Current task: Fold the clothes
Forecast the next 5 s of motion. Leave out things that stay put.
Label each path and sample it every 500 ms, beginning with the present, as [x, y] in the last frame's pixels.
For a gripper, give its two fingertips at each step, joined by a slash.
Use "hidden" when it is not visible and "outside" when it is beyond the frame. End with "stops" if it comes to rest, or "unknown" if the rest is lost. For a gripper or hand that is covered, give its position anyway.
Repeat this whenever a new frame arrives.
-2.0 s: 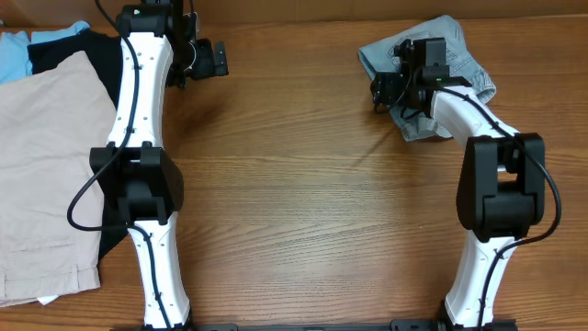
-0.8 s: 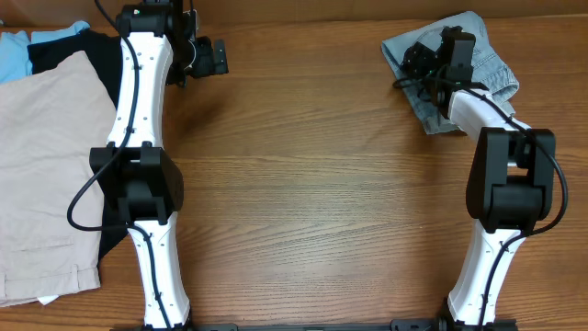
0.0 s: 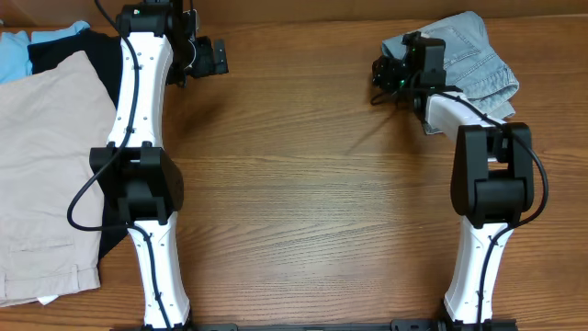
folded light blue denim shorts: [451, 71] [451, 71] [460, 74] [469, 78] [478, 81] stops
robot's right gripper: [377, 65]/[401, 71] [392, 54]/[418, 61] [425, 53]/[450, 63] [454, 59]/[476, 75] [456, 48]/[480, 75] [497, 6]/[538, 34] [521, 46]/[580, 65] [497, 84]/[553, 103] [438, 162]/[484, 167] [423, 185]/[465, 187] [421, 186]/[463, 187]

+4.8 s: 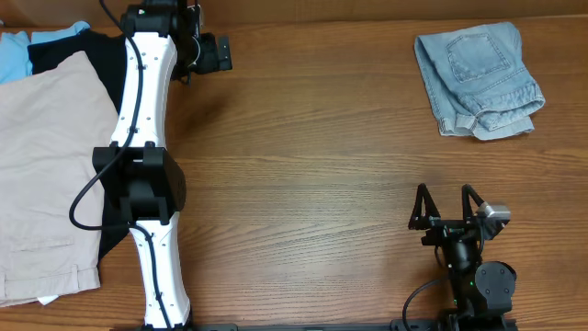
robot's left gripper: [189, 71]/[229, 62] [189, 71]/[229, 62] [179, 43]/[226, 34] [107, 64]/[173, 54] [144, 90]/[198, 85] [156, 160]/[203, 156] [163, 184]/[208, 182] [164, 189]/[208, 187] [161, 199]/[206, 196] stops

